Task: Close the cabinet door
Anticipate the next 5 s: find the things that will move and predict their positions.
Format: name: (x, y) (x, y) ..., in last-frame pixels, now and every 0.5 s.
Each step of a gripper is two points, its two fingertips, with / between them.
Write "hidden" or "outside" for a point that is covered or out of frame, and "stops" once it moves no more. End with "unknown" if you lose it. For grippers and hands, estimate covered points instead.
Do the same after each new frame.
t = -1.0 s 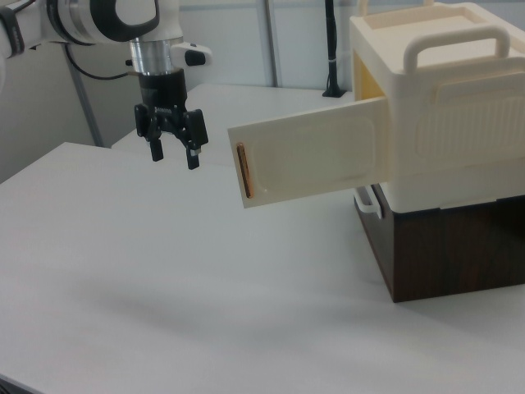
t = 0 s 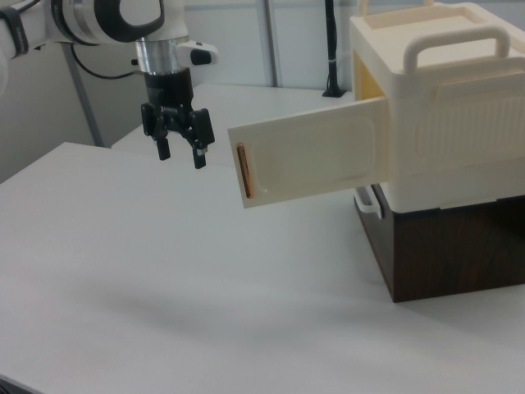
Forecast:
cream cabinet door: (313, 154) (313, 154) (314, 155) (316, 161) (314, 157) (313, 152) (316, 139) (328, 127) (344, 115) (364, 111) (370, 110)
gripper: (200, 167)/(168, 160) (196, 170)/(171, 165) (201, 179)/(191, 178) (182, 188)/(176, 187) (182, 180)/(175, 179) (252, 165)/(245, 166) (287, 152)/(283, 152) (313, 128)/(309, 128) (324, 120)/(320, 119) (334, 115)/(331, 113) (350, 109)/(346, 107)

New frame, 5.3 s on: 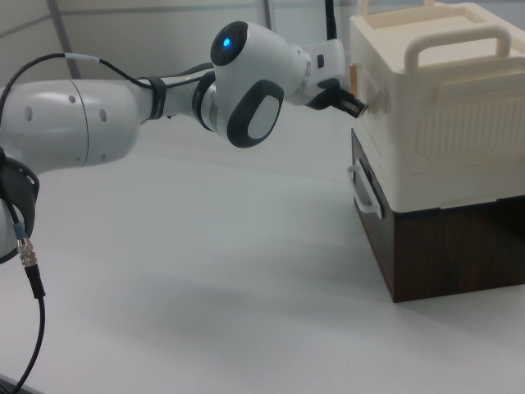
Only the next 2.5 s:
gripper: (365, 110)/(361, 108) (366, 110)/(362, 107) (348, 116)/(344, 114) (271, 150)/(267, 148) (213, 160)/(198, 153) (201, 166)/(169, 155)

